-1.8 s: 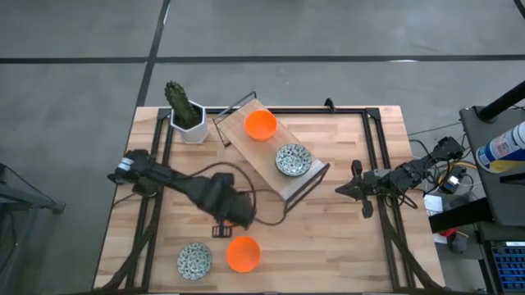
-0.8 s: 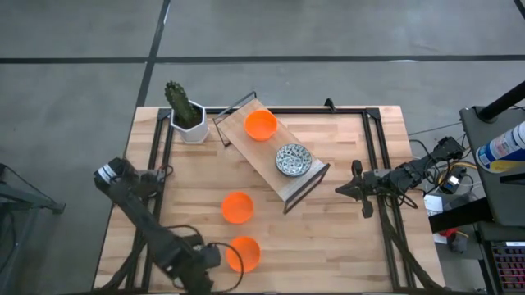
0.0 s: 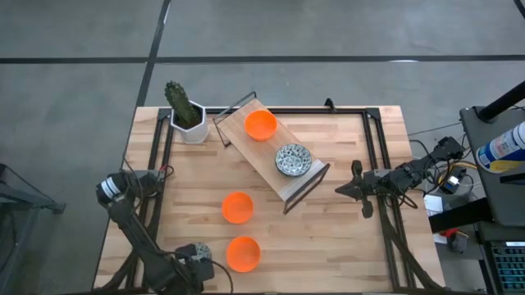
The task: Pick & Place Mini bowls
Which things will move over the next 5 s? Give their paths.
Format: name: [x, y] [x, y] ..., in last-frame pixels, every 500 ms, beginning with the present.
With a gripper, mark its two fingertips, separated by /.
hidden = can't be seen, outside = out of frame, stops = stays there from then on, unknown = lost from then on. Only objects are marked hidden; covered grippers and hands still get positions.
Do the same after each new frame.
blue patterned bowl: [194, 260] [194, 258] [194, 251] [198, 243] [221, 217] [261, 169] [288, 138] [291, 144] [293, 151] stops
robot's left gripper: [200, 278]/[202, 286] [200, 272]/[201, 280] [198, 269]/[198, 271] [199, 264]/[199, 264] [217, 242]/[217, 242] [270, 181]/[270, 181] [291, 159]/[291, 160] [284, 170]/[284, 170] [287, 168]/[287, 169] [286, 166]/[286, 166] [286, 162]/[286, 163]

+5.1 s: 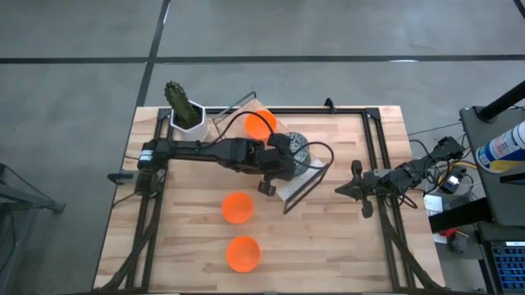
robot's left gripper: [286, 162]/[286, 163] [285, 167]/[285, 167] [285, 165]/[285, 168] [287, 162]/[286, 165] [293, 163]/[292, 166] [292, 157]/[291, 160] [259, 183]/[258, 187] [240, 209]/[239, 212] [235, 220]/[234, 223] [235, 221]/[234, 225] [235, 220]/[235, 220]

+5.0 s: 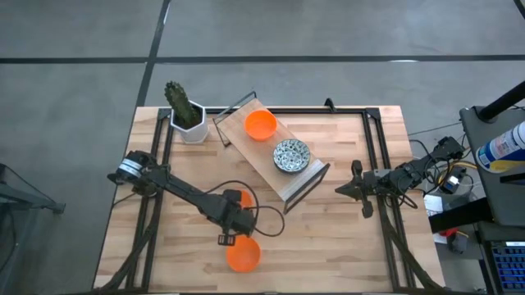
orange bowl: [236, 205] [227, 199] [231, 168] [250, 125] [256, 113] [256, 116] stops
robot's left gripper: [235, 220]/[235, 220] [227, 217]/[227, 217] [231, 185]/[231, 185] [249, 137]/[249, 137] [252, 125]/[252, 125] [254, 130]/[254, 130] [253, 128]/[253, 132] [250, 145]/[251, 151] [253, 193]/[253, 199] [249, 225]/[249, 232] [247, 254]/[247, 260]

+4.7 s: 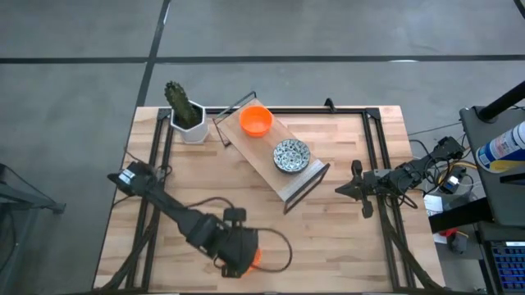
orange bowl: [243, 254] [243, 254] [243, 255] [244, 258] [244, 260] [244, 256] [240, 238] [236, 220] [243, 178] [255, 132] [257, 111]
robot's left gripper: [248, 240]/[247, 247] [244, 258]/[243, 264] [237, 265]/[237, 271] [236, 268]/[236, 274] [236, 272]/[235, 279] [236, 269]/[235, 275] [237, 265]/[237, 265] [236, 244]/[236, 244] [246, 199]/[246, 199] [252, 151]/[252, 151] [253, 107]/[253, 107]

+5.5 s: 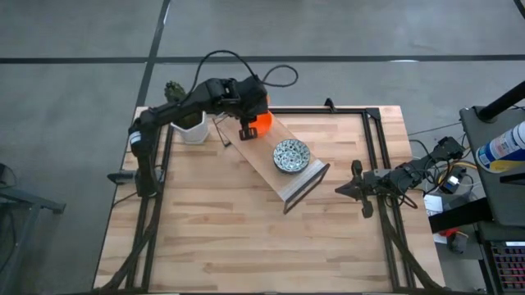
orange bowl: [253, 106] [254, 114] [252, 119] stops
robot's left gripper: [254, 114]/[254, 114] [256, 121]/[256, 121] [254, 130]/[254, 131] [255, 126]/[256, 131] [253, 155]/[253, 155] [231, 163]/[231, 163] [215, 178]/[215, 178] stops

